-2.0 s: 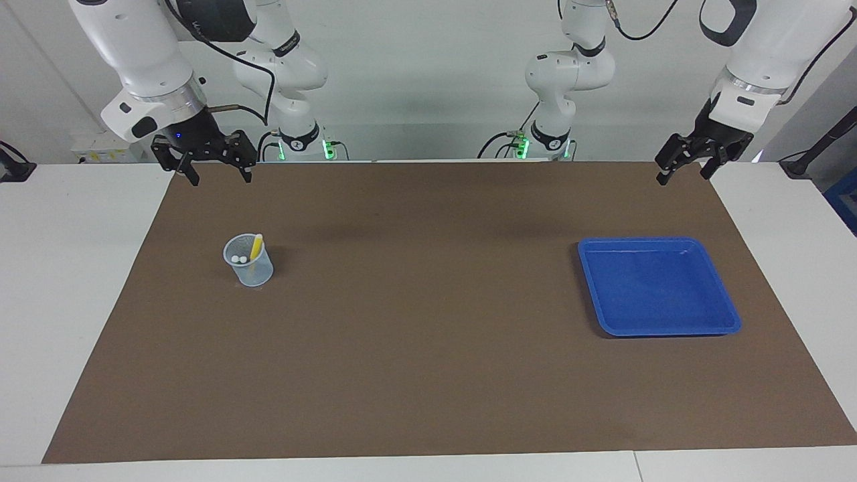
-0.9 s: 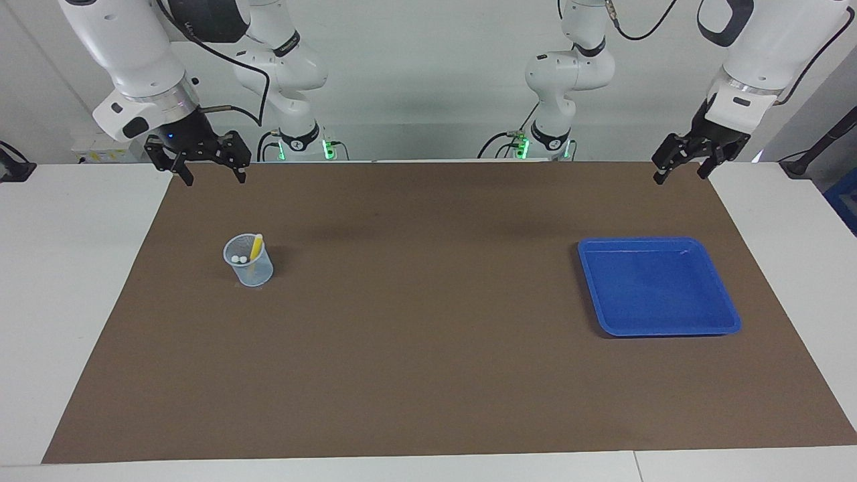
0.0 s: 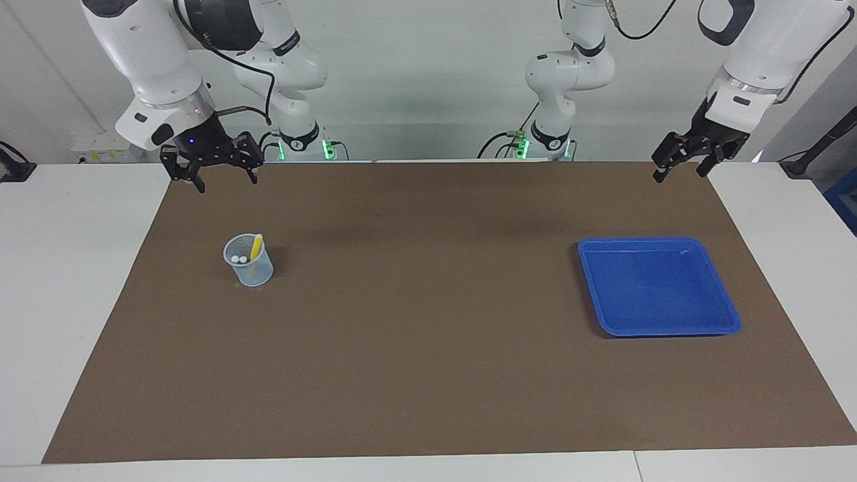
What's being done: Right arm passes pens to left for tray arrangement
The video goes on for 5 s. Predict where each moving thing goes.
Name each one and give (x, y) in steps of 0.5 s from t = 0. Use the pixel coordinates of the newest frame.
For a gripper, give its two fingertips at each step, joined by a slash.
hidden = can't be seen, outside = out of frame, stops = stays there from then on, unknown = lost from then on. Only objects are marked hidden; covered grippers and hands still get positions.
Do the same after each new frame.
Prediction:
yellow pen: (253, 257) (253, 257) (253, 257) (253, 257) (253, 257) (252, 257) (253, 253) (252, 235) (276, 208) (324, 191) (378, 182)
robot's left gripper: (660, 179)/(701, 173) (632, 170)/(666, 164) (573, 167)/(596, 152) (548, 168)/(555, 149) (531, 174)/(530, 154) (507, 180)/(504, 158) (507, 180)/(504, 160) (522, 183)/(517, 164) (528, 180)/(523, 162) (523, 178)/(517, 157) (487, 167)/(483, 143)
robot's right gripper: (205, 188)/(253, 180) (232, 218)/(269, 211) (247, 227)/(276, 227) (249, 239)/(269, 240) (250, 239)/(267, 240) (253, 239)/(262, 239) (251, 235)/(259, 235) (232, 213)/(241, 212) (262, 184)/(270, 182) (313, 167)/(319, 166) (367, 163)/(372, 164)

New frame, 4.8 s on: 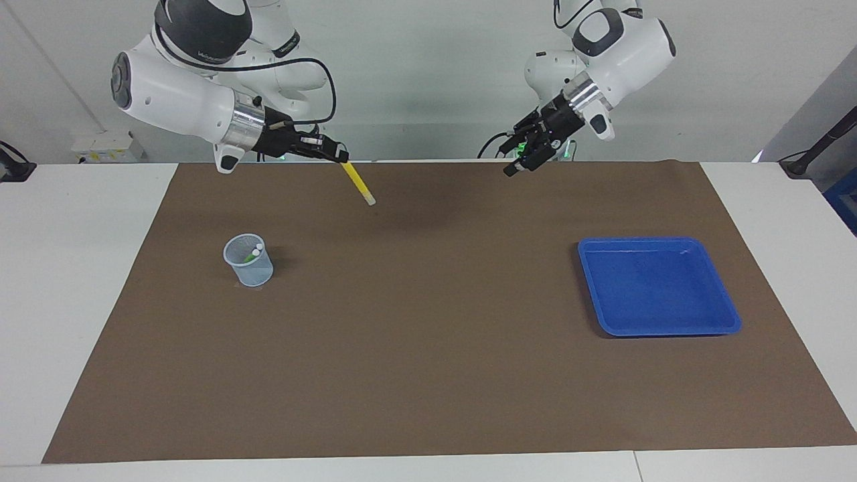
yellow pen: (358, 181) (425, 185) (471, 192) stops
robot's left gripper: (501, 171)/(497, 150) (468, 164)/(460, 141) (469, 177)/(453, 153) (467, 187)/(451, 161) (470, 193)/(452, 167) (467, 196)/(451, 172) (461, 194)/(450, 174) (466, 195)/(455, 175) (463, 193)/(456, 179) stops
robot's right gripper: (347, 160)/(353, 160) (414, 161)/(417, 163) (463, 164)/(466, 166) stops

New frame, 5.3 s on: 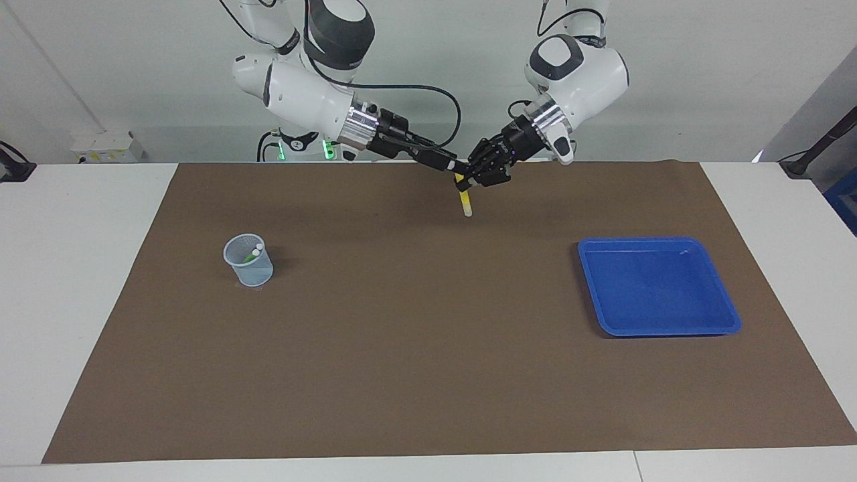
yellow pen: (463, 190) (495, 196) (564, 201) (610, 213) (626, 248) (629, 279) (628, 291) stops
robot's left gripper: (457, 188)/(455, 184) (487, 196)/(489, 193) (558, 197)/(563, 196) (607, 205)/(614, 204) (622, 246)/(629, 245) (624, 274)/(630, 273) (621, 287)/(627, 286) (616, 288)/(630, 287) (607, 286)/(631, 284) (615, 279)/(648, 273) (613, 263)/(640, 251)
robot's right gripper: (457, 161)/(466, 170) (428, 178)/(453, 180) (388, 196)/(424, 191) (288, 223)/(326, 206) (250, 238)/(285, 217) (246, 232)/(280, 230) (243, 240)/(275, 242) (253, 247)/(269, 248) (249, 247)/(266, 249) (250, 248)/(261, 249) (245, 242)/(253, 243)

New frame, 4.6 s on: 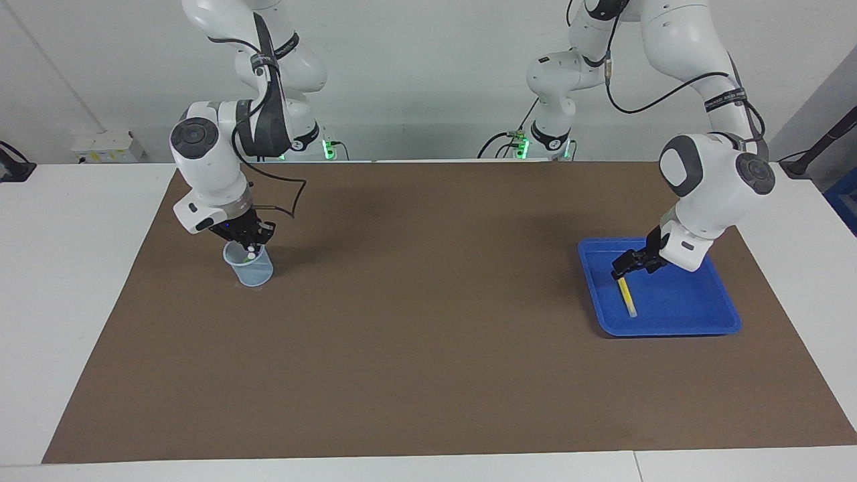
purple pen: (252, 253) (248, 242) (247, 219) (272, 199) (331, 191) (397, 187) (455, 183) (475, 181) stops
robot's left gripper: (616, 278)/(648, 271) (610, 250)/(635, 237) (603, 230)/(612, 207) (588, 218)/(580, 185) (549, 209)/(539, 173) (529, 204)/(520, 169) (486, 201)/(479, 169) (471, 199)/(464, 170) (469, 194)/(462, 168) (467, 188)/(462, 167) (466, 182)/(465, 176)
robot's right gripper: (250, 249)/(258, 249) (241, 236)/(249, 236) (229, 214)/(237, 214) (264, 191)/(273, 190) (323, 180)/(331, 181) (381, 178)/(387, 180) (448, 170)/(452, 173) (458, 169)/(462, 172) stops

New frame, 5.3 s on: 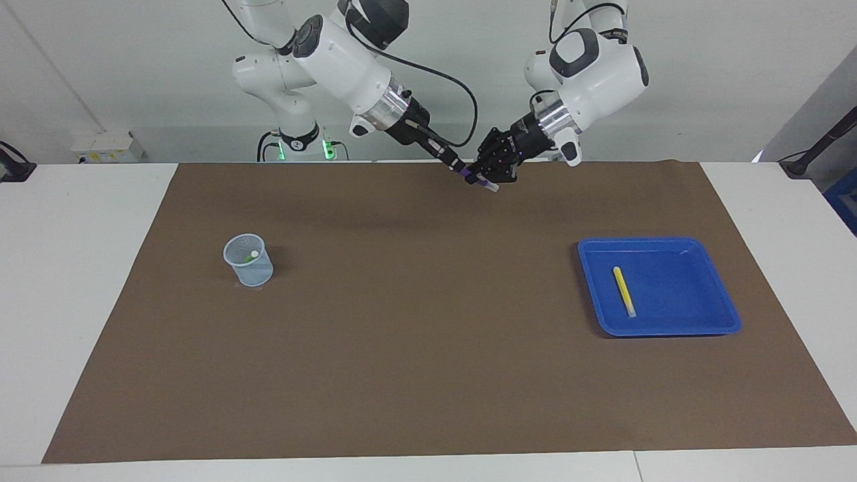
purple pen: (477, 178) (483, 177) (542, 188) (608, 206) (655, 234) (661, 271) (662, 286) stops
green pen: (248, 261) (248, 261) (248, 261) (248, 261) (248, 261) (248, 261) (248, 261) (248, 261) (248, 261) (248, 258) (304, 229)
robot's left gripper: (466, 181)/(465, 175) (472, 179)/(472, 174) (531, 187)/(534, 184) (611, 195)/(616, 194) (645, 228)/(652, 227) (652, 262)/(658, 261) (652, 284)/(658, 283) (648, 289)/(662, 287) (645, 288)/(668, 283) (660, 281)/(687, 268) (643, 278)/(668, 261)
robot's right gripper: (459, 165)/(462, 168) (452, 162)/(465, 173) (406, 176)/(441, 177) (318, 201)/(357, 186) (254, 229)/(291, 207) (250, 254)/(274, 231) (252, 260)/(271, 242) (249, 263)/(264, 249) (254, 260)/(259, 255) (252, 258)/(258, 253) (263, 244)/(269, 239)

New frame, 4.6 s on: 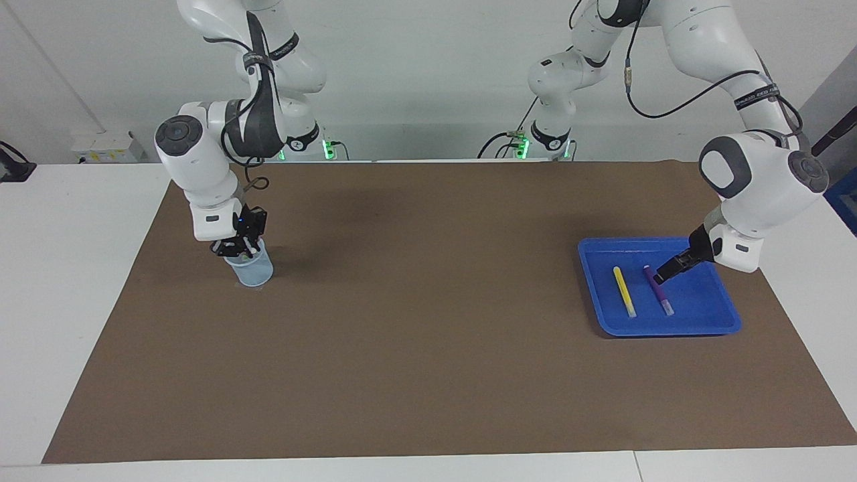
green pen: (248, 257) (325, 218) (405, 185) (484, 181) (517, 178) stops
robot's left gripper: (659, 282)/(685, 268) (637, 271)/(662, 254) (618, 265)/(632, 241) (611, 233)/(611, 202) (616, 209)/(600, 173) (580, 207)/(557, 173) (559, 199)/(535, 166) (532, 192)/(509, 160) (525, 193)/(505, 164) (517, 187)/(507, 174) (514, 184)/(510, 178)
robot's right gripper: (250, 255)/(255, 250) (274, 236)/(280, 231) (391, 195)/(397, 193) (466, 191)/(470, 192) (493, 186)/(498, 186) stops

